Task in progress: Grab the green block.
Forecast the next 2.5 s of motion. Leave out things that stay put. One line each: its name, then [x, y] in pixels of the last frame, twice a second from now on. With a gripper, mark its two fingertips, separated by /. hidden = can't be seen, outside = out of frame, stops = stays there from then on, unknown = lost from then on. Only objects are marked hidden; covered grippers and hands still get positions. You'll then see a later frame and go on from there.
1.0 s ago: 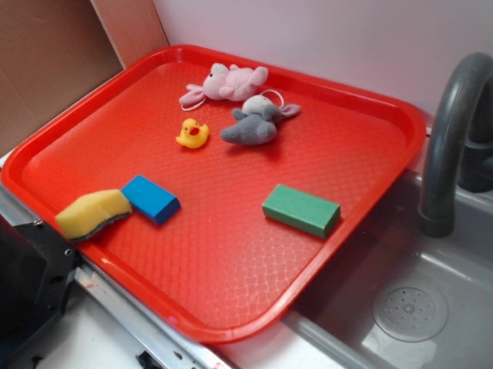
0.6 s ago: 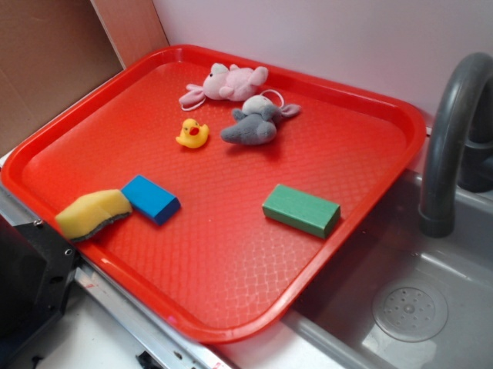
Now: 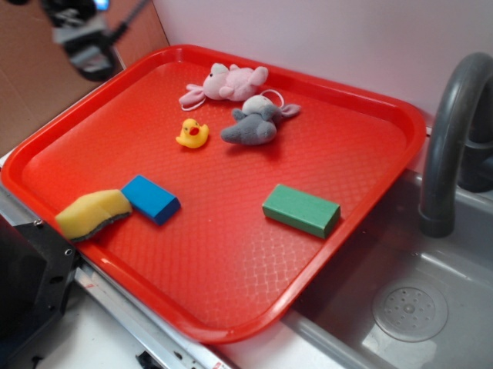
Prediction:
green block: [301, 211] [301, 211] [301, 211] [301, 211] [283, 188] [239, 132]
robot's right gripper: [115, 18]/[119, 66] [253, 68]/[239, 130] [306, 145]/[289, 203] [312, 187]/[285, 240] [316, 193]/[293, 240] [247, 118]/[248, 154]

